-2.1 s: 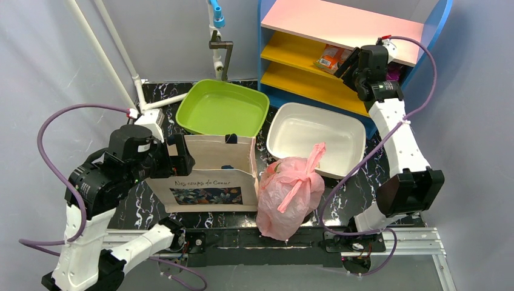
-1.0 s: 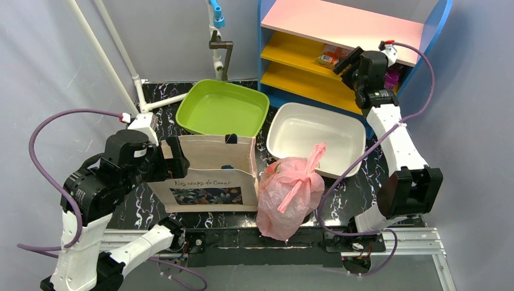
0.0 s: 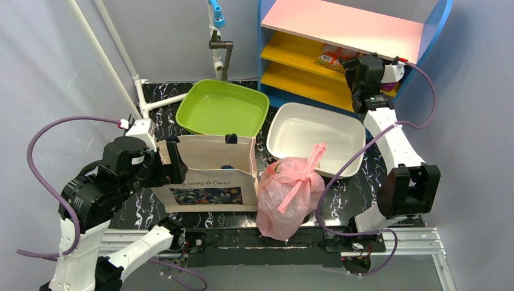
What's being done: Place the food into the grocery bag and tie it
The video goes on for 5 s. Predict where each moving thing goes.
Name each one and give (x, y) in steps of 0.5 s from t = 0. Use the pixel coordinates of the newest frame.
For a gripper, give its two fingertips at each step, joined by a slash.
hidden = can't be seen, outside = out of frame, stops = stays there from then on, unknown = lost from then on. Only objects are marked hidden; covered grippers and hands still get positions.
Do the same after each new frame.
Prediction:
orange snack packet: (336, 57) (335, 58) (328, 62) (307, 75) (307, 89) (292, 85) (251, 111) (238, 137) (233, 161) (236, 172) (238, 178)
robot's left gripper: (158, 168)/(186, 167) (157, 168)/(185, 167) (156, 168)/(184, 166) (154, 167)/(182, 164) (171, 156)/(192, 155) (193, 159)/(200, 159) (196, 173)/(196, 173) (197, 179)/(197, 179) (197, 185)/(197, 185) (196, 188)/(196, 188) (196, 190)/(196, 190)
robot's right gripper: (350, 59)/(354, 75) (349, 67)/(349, 69) (337, 72)/(337, 72) (323, 77)/(323, 77) (319, 75)/(319, 75) (302, 68)/(302, 68) (249, 100)/(249, 100) (230, 126)/(230, 126) (229, 150)/(229, 150) (231, 155)/(232, 156) (226, 152)/(242, 157)

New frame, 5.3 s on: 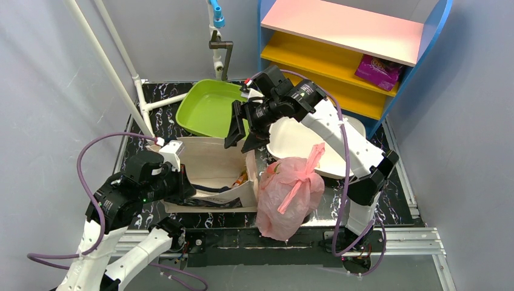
purple snack packet: (379, 72) (379, 72) (379, 72) hidden hidden hidden (379, 72) (379, 72) (379, 71) (375, 69) (355, 73)
robot's left gripper: (196, 190)/(196, 190) (187, 184)/(203, 188) (169, 166)/(195, 169) (169, 168)/(195, 171) (171, 170)/(197, 172) (170, 174)/(195, 176) (170, 173)/(196, 175) (171, 172)/(196, 173) (172, 171)/(197, 172) (164, 168)/(190, 168) (152, 163)/(176, 162)
robot's right gripper: (225, 147)/(241, 152) (223, 142)/(240, 146) (231, 135)/(249, 137) (291, 99)/(316, 98) (335, 76)/(363, 81) (352, 63)/(380, 70) (356, 59)/(383, 65) (354, 63)/(378, 68) (374, 70)/(377, 71) (371, 75)/(371, 75) (358, 82)/(358, 82)

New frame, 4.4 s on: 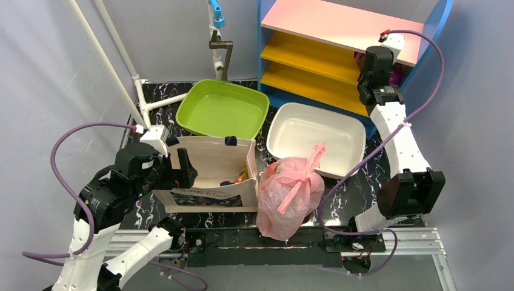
orange snack packet: (241, 179) (241, 179) (241, 179) (241, 179) (241, 179) (241, 179) (241, 179) (241, 180) (238, 185) (236, 189) (235, 189)
purple snack packet: (377, 69) (358, 72) (338, 78) (319, 84) (295, 96) (259, 122) (223, 147) (199, 168) (201, 188) (201, 202) (201, 203)
beige canvas tote bag: (206, 174) (206, 174) (206, 174) (206, 174) (206, 175) (205, 176) (204, 178) (203, 179) (204, 182) stops
robot's left gripper: (170, 170)/(196, 171) (153, 166)/(181, 166) (154, 155)/(173, 155) (153, 155)/(172, 155) (159, 160)/(168, 160) (157, 163)/(157, 163) (154, 169)/(154, 169) (155, 171)/(155, 171) (156, 174)/(156, 174) (156, 176)/(156, 176) (142, 175)/(168, 170)
robot's right gripper: (375, 73)/(375, 73) (364, 79)/(364, 79) (346, 87)/(346, 87) (329, 78)/(329, 78) (306, 77)/(306, 77) (260, 97)/(260, 97) (221, 130)/(221, 130) (199, 151)/(199, 151) (191, 158)/(191, 158) (176, 161)/(189, 159) (175, 159)/(190, 155)

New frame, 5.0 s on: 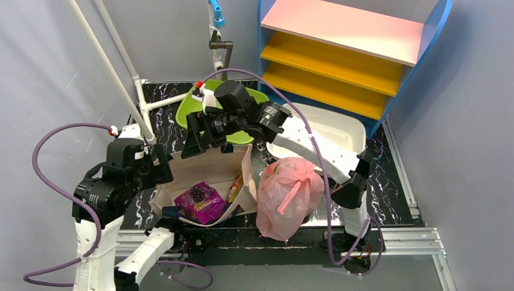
orange snack packet: (235, 189) (235, 189) (235, 189) (240, 172) (247, 153) (250, 155) stops
purple snack packet: (201, 203) (201, 203) (201, 202) (209, 190) (219, 177) (224, 178) stops
beige canvas tote bag: (205, 185) (205, 185) (205, 185) (211, 173) (219, 160) (223, 162) stops
robot's left gripper: (141, 175)/(167, 170) (146, 184)/(168, 179) (157, 183)/(167, 181) (167, 179)/(167, 179) (185, 171)/(185, 171) (176, 172)/(195, 167) (179, 156)/(202, 156) (206, 143)/(227, 149) (198, 152)/(219, 160) (198, 153)/(219, 160) (195, 156)/(216, 162)
robot's right gripper: (181, 156)/(197, 150) (223, 148)/(244, 138) (239, 171)/(248, 167) (246, 153)/(246, 153) (253, 123)/(253, 123) (259, 115)/(276, 108) (296, 155)/(320, 154) (297, 181)/(319, 192) (294, 166)/(312, 181) (289, 172)/(306, 184) (299, 177)/(299, 177)

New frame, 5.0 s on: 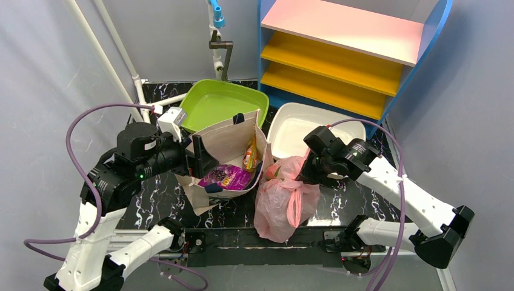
knotted pink plastic bag: (286, 198) (292, 182) (297, 129) (248, 113) (231, 129) (229, 142) (228, 153) (228, 162) (231, 164) stops
robot's left gripper: (197, 155)/(218, 162) (187, 158)/(211, 163) (173, 163)/(198, 165) (175, 170)/(196, 169) (186, 170)/(191, 170) (190, 168)/(190, 168) (185, 162)/(189, 162) (190, 132)/(204, 134) (211, 156)/(217, 157) (209, 168)/(216, 168) (206, 170)/(214, 171)
robot's right gripper: (298, 180)/(298, 180) (307, 153)/(307, 153) (309, 102)/(309, 102) (251, 82)/(251, 82) (238, 123)/(238, 123) (245, 143)/(245, 143) (234, 161)/(234, 161) (245, 169)/(245, 169) (242, 147)/(242, 147) (229, 138)/(229, 138) (249, 150)/(249, 150)

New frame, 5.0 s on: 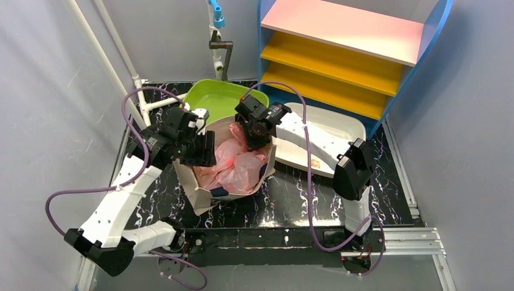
knotted pink plastic bag: (232, 165) (236, 163) (235, 162) (234, 162) (234, 162) (227, 168) (220, 173) (227, 169) (241, 165) (246, 166) (245, 166)
beige canvas tote bag: (225, 165) (229, 162) (229, 161) (229, 161) (229, 161) (226, 169) (225, 178) (233, 177) (243, 174) (247, 174) (247, 174)
green plastic tray: (222, 110) (222, 110) (222, 110) (222, 110) (222, 110) (217, 111) (209, 113) stops
robot's left gripper: (202, 161)/(214, 162) (193, 143)/(210, 145) (189, 128)/(212, 131) (191, 126)/(212, 129) (201, 139)/(204, 140) (201, 158)/(201, 158) (206, 181)/(206, 181) (225, 174)/(225, 174) (215, 164)/(233, 162) (199, 149)/(221, 151) (191, 141)/(215, 142)
robot's right gripper: (251, 149)/(251, 149) (240, 130)/(252, 127) (256, 129)/(275, 130) (270, 158)/(289, 163) (270, 165)/(270, 165) (257, 154)/(257, 154) (232, 142)/(232, 142) (243, 133)/(243, 133) (248, 128)/(262, 128) (279, 117)/(297, 117) (326, 147)/(346, 152)

